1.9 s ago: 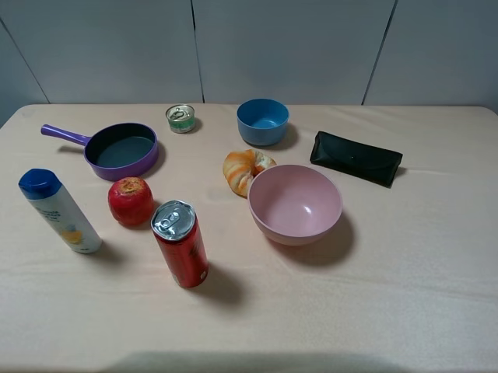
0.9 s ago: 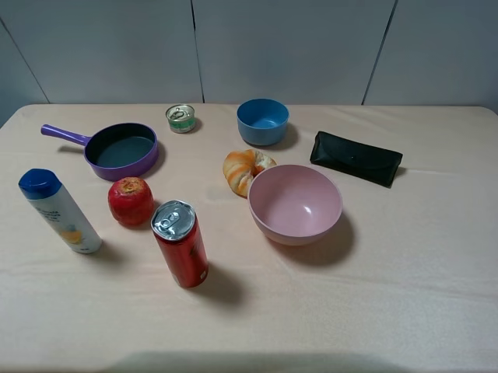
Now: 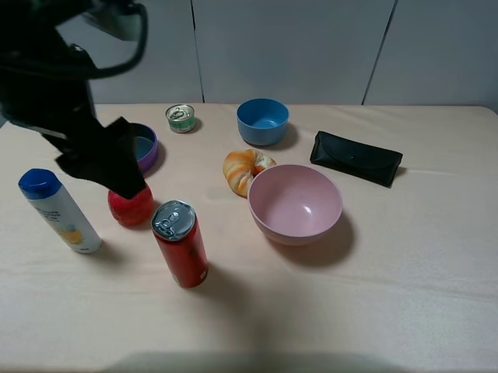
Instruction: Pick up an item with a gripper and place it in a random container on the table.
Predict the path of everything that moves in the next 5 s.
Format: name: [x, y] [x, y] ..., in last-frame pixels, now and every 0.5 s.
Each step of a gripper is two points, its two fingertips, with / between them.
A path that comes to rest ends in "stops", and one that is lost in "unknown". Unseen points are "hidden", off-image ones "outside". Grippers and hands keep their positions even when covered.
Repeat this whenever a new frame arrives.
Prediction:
red soda can: [181, 244] [181, 244] [181, 244] [181, 244] [181, 244] [182, 244] [184, 245] [193, 227] [210, 190] [241, 154] [260, 159]
black robot gripper: [133, 196]/[111, 148] [182, 233]/[154, 186] [200, 255]/[170, 209] [195, 274]/[168, 225] [194, 281]/[170, 235] [193, 270]/[176, 237] [192, 267]/[178, 238] [203, 245]/[187, 216] [223, 205]/[203, 177] [255, 167]/[233, 140] [273, 173]/[253, 147]

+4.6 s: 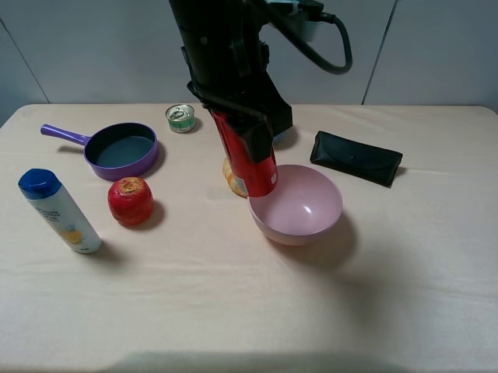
red soda can: [247, 148] [264, 162] [281, 177] [289, 183] [293, 185] [295, 186] [299, 190] stops
black robot gripper: [261, 160]/[239, 134] [277, 176]/[257, 150] [293, 193]/[274, 167] [301, 199]/[283, 173] [305, 201]/[286, 176] [308, 203]/[283, 173] [317, 207]/[276, 164] [321, 195]/[278, 150] [332, 158]/[282, 113] [304, 153]/[252, 101] [215, 178]/[173, 109]

